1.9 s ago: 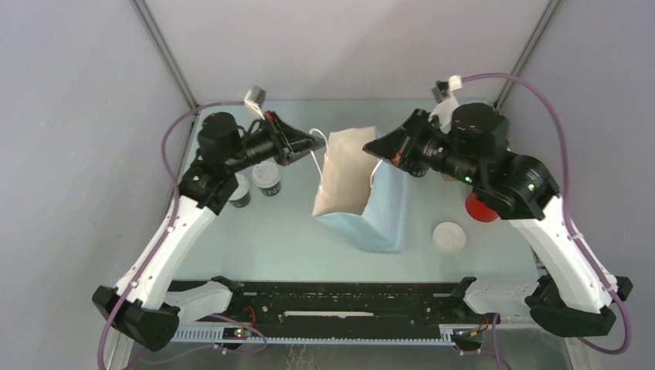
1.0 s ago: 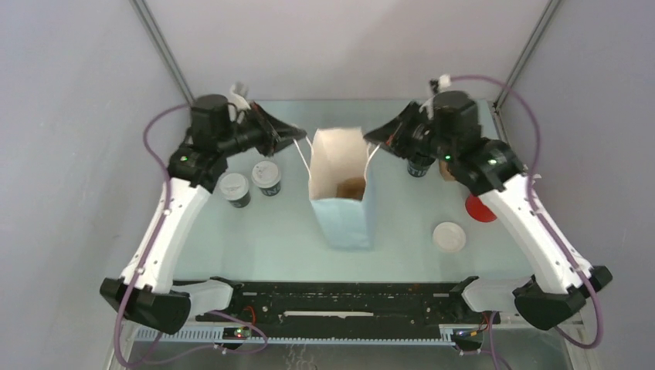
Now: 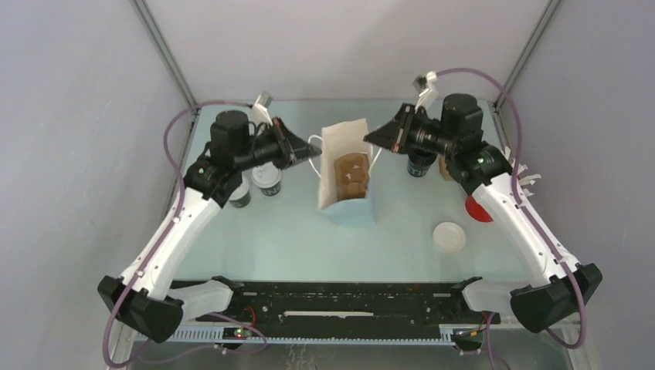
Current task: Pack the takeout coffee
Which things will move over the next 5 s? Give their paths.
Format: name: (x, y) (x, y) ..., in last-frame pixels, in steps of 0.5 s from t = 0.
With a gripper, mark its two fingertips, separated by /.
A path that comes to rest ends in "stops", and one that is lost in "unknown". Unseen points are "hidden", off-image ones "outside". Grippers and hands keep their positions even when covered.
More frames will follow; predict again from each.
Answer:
light blue paper bag: (346, 172) (343, 178) (361, 184) (357, 187) stops
brown cardboard cup carrier: (352, 177) (346, 183) (355, 189) (354, 193) stops
robot's left gripper: (320, 151)/(320, 151) (325, 133)/(325, 133) (335, 154)/(335, 154) (349, 179)/(355, 174) (241, 165)/(269, 151) (242, 163)/(271, 159) (250, 167)/(278, 164) (252, 168)/(278, 166) (252, 168)/(278, 166) (253, 170)/(278, 169) (257, 173)/(280, 173)
robot's right gripper: (366, 137)/(366, 137) (375, 146)/(375, 146) (372, 132)/(372, 132) (374, 139)/(374, 139) (385, 132)/(408, 136) (415, 162)/(443, 166) (417, 169)/(444, 173) (414, 170)/(441, 174) stops

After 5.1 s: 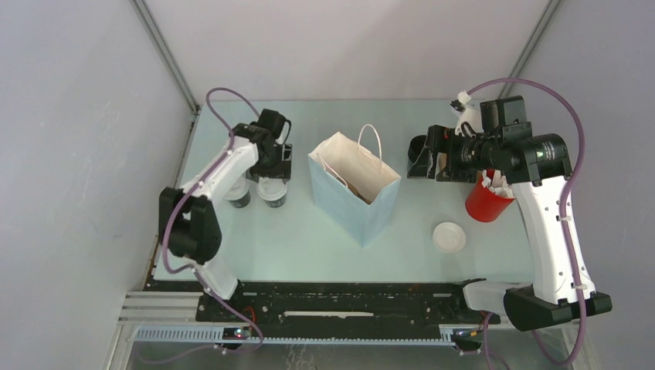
black coffee cup with white lid: (272, 191) (292, 225) (301, 234) (302, 233) (302, 233) (302, 233) (302, 233) (302, 233) (302, 233) (299, 229) (288, 200)
robot's left gripper: (261, 180)/(284, 181) (283, 219)/(307, 222) (284, 222)/(314, 225) (216, 201)/(250, 192) (174, 215)/(207, 203) (182, 218)/(216, 210) (185, 219)/(218, 212) (185, 220)/(219, 212) (186, 220)/(220, 213) (186, 221)/(220, 214) (201, 185)/(233, 177)
robot's right gripper: (411, 173)/(437, 177) (414, 189)/(440, 191) (397, 214)/(424, 205) (303, 267)/(329, 243) (294, 241)/(320, 225) (284, 228)/(310, 213) (288, 234)/(312, 218) (289, 233)/(312, 218) (290, 234)/(313, 219) (288, 234)/(309, 220) (315, 174)/(340, 158)

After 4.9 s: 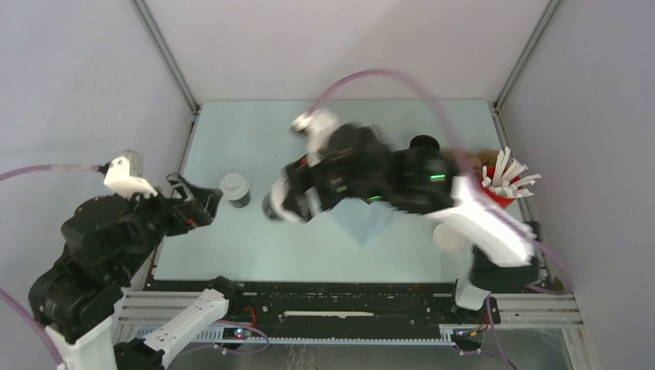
light blue paper bag: (355, 188) (355, 188) (355, 188) (355, 188) (356, 182) (352, 186) (343, 190) (321, 197) (315, 198) (321, 199) (337, 201)
brown cardboard cup carrier: hidden hidden hidden (354, 194) (352, 187) (345, 183) (343, 191) hidden hidden hidden (338, 202)
black coffee cup with white lid: (283, 202) (315, 186) (346, 170) (372, 163) (367, 181) hidden hidden hidden hidden hidden hidden
robot's left gripper: (188, 197)/(221, 188) (292, 124)/(320, 123) (325, 138)/(335, 141) (333, 141)/(333, 141) (330, 140)/(330, 140) (328, 164)/(328, 164) (325, 163)/(325, 163) (304, 180)/(304, 180) (292, 191)/(292, 191) (290, 169)/(290, 169) (315, 166)/(315, 166)
robot's right gripper: (288, 200)/(312, 181) (391, 121)/(417, 118) (382, 142)/(406, 134) (369, 161)/(392, 148) (362, 186)/(383, 168) (355, 203)/(373, 182) (346, 203)/(363, 181) (323, 220)/(337, 196) (319, 215)/(331, 191) (320, 221)/(332, 196) (334, 219)/(349, 197)

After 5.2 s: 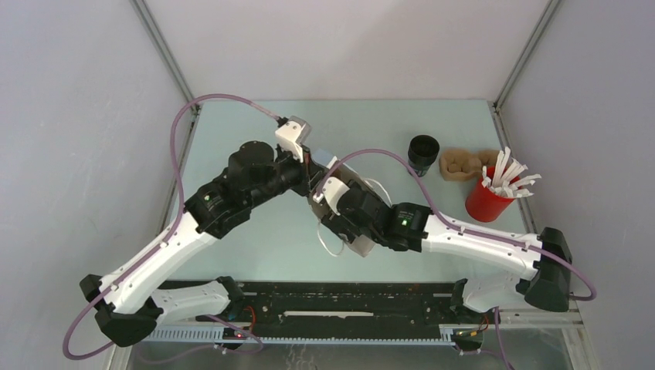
light blue paper bag: (345, 202) (350, 203) (352, 201) (349, 198) (348, 196) (349, 198) (355, 207) (358, 214) (349, 209) (340, 198) (334, 189)
brown cardboard cup carrier: (338, 202) (340, 203) (341, 204) hidden hidden hidden hidden (346, 221) (339, 215) hidden hidden
robot's left gripper: (328, 170)/(328, 170) (330, 171)/(330, 171) (329, 172)/(329, 172) (327, 174)/(327, 174) (326, 174)/(326, 174) (327, 177)/(327, 177) (334, 185)/(334, 185) (339, 191)/(339, 191) (327, 184)/(327, 184) (312, 170)/(312, 170) (293, 154)/(301, 153)
robot's right gripper: (341, 223)/(356, 201) (343, 215)/(360, 195) (350, 211)/(367, 192) (346, 210)/(363, 191) (343, 206)/(359, 187) (343, 206)/(359, 187) (349, 217)/(365, 197) (356, 229)/(372, 208) (348, 224)/(364, 204) (340, 213)/(356, 194) (339, 206)/(354, 190)

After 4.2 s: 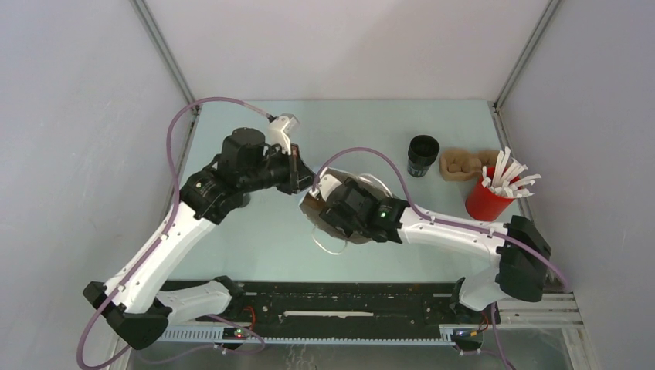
light blue paper bag: (343, 203) (337, 194) (332, 185) (330, 181) (330, 181) (329, 186) (334, 190) stops
robot's left gripper: (319, 179)/(319, 179) (311, 161)/(311, 161) (270, 145)/(291, 141) (218, 149)/(247, 139) (210, 187)/(237, 174) (216, 189)/(241, 176) (218, 192)/(243, 179) (216, 192)/(246, 179) (214, 190)/(242, 180) (216, 187)/(244, 179) (221, 186)/(245, 180)
robot's right gripper: (344, 219)/(359, 199) (341, 211)/(356, 193) (338, 206)/(353, 189) (339, 209)/(354, 193) (338, 206)/(354, 191) (335, 209)/(353, 193) (334, 202)/(357, 184) (338, 174)/(366, 158) (373, 182)/(401, 168) (369, 183)/(397, 171) (366, 183)/(393, 171)

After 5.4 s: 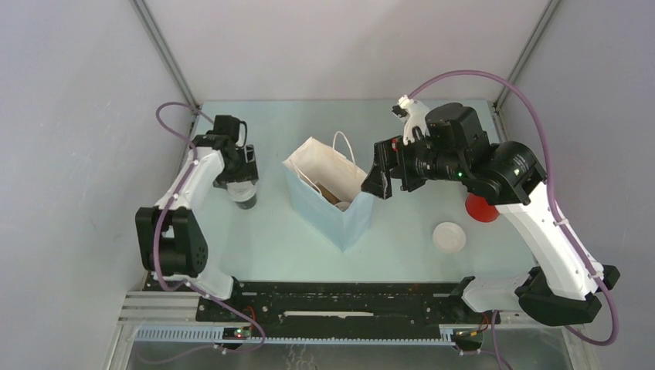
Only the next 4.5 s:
black coffee cup with white lid: (243, 192) (278, 232) (287, 241) (289, 241) (290, 241) (290, 241) (290, 241) (290, 241) (290, 241) (281, 239)
robot's left gripper: (229, 187)/(252, 182) (265, 229)/(289, 228) (269, 235)/(298, 233) (249, 219)/(281, 214) (163, 214)/(194, 199) (163, 216)/(195, 204) stops
robot's right gripper: (364, 185)/(390, 173) (360, 196)/(386, 184) (349, 215)/(375, 199) (312, 250)/(337, 226) (279, 261)/(301, 239) (281, 245)/(304, 226) (277, 248)/(300, 229) (278, 248)/(300, 229) (278, 246)/(299, 228) (272, 246)/(291, 228)

